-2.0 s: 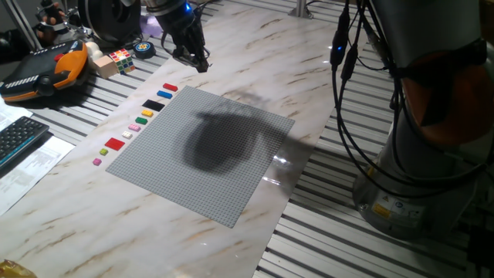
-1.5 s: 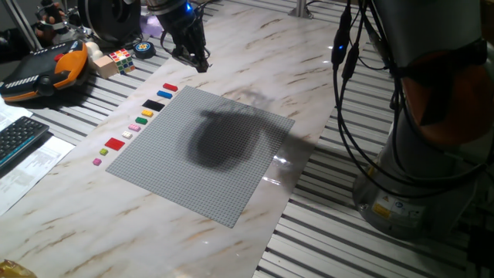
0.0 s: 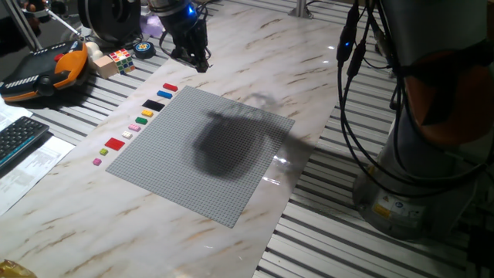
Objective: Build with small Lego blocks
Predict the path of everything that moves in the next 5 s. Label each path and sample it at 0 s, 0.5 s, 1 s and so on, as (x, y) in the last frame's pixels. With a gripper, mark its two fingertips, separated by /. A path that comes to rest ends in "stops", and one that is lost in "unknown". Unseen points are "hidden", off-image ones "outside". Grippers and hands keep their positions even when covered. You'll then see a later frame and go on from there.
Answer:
gripper: (203, 68)/(203, 68) (201, 65)/(201, 65) (202, 61)/(202, 61) (202, 61)/(202, 61) (202, 65)/(202, 65) (202, 65)/(202, 65) (201, 62)/(201, 62) (188, 63)/(193, 58) (178, 66)/(185, 59) stops

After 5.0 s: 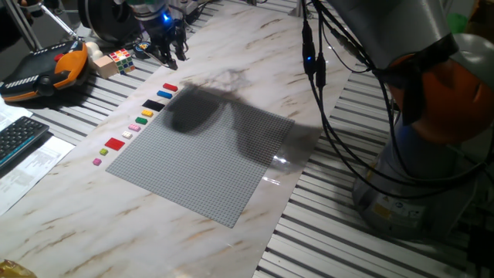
gripper: (175, 68)/(182, 60) (173, 71)/(181, 63) (169, 73)/(177, 63) (169, 75)/(177, 66) (168, 76)/(176, 67) (169, 79)/(177, 70) (169, 80)/(176, 72) (169, 80)/(177, 72) (168, 84)/(176, 76) stops

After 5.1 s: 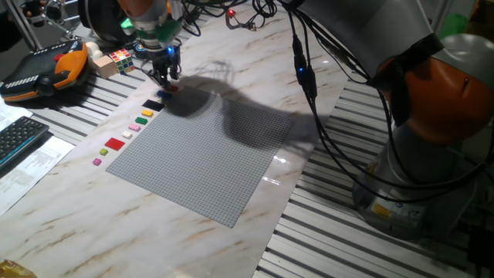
long red Lego brick: (170, 87) (170, 87) (170, 87) (171, 88) (172, 87) (172, 87) (173, 91) (174, 98) (175, 105) stops
gripper: (169, 88)/(175, 80) (169, 89)/(175, 81) (170, 90)/(175, 83) (170, 90)/(175, 85) (171, 90)/(174, 86) (172, 88)/(174, 85) (172, 93)/(175, 90) (173, 101)/(177, 98) (174, 106)/(178, 103) stops

